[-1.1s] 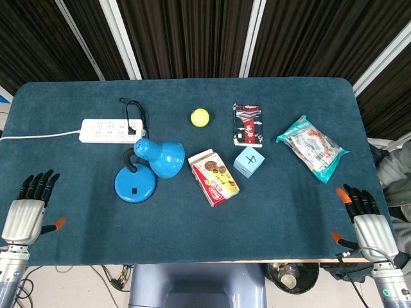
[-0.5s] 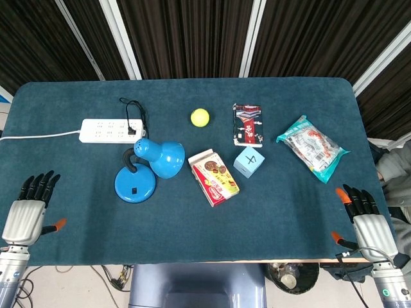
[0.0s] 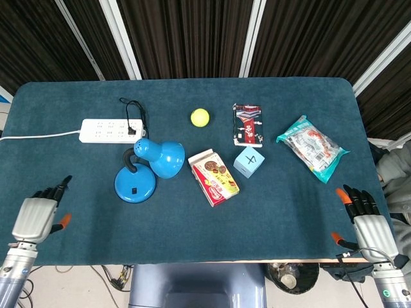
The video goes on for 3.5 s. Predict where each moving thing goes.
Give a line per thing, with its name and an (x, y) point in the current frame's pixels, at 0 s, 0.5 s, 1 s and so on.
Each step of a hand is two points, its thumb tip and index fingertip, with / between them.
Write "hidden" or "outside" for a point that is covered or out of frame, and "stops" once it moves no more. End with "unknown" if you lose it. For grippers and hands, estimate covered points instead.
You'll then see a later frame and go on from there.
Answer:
left robot hand: (69, 215)/(71, 176) (99, 209)/(107, 186) (115, 210)/(124, 189) (123, 211)/(132, 190) (125, 210)/(133, 189) (124, 212)/(134, 191) (124, 216)/(134, 194) (97, 217)/(104, 178)

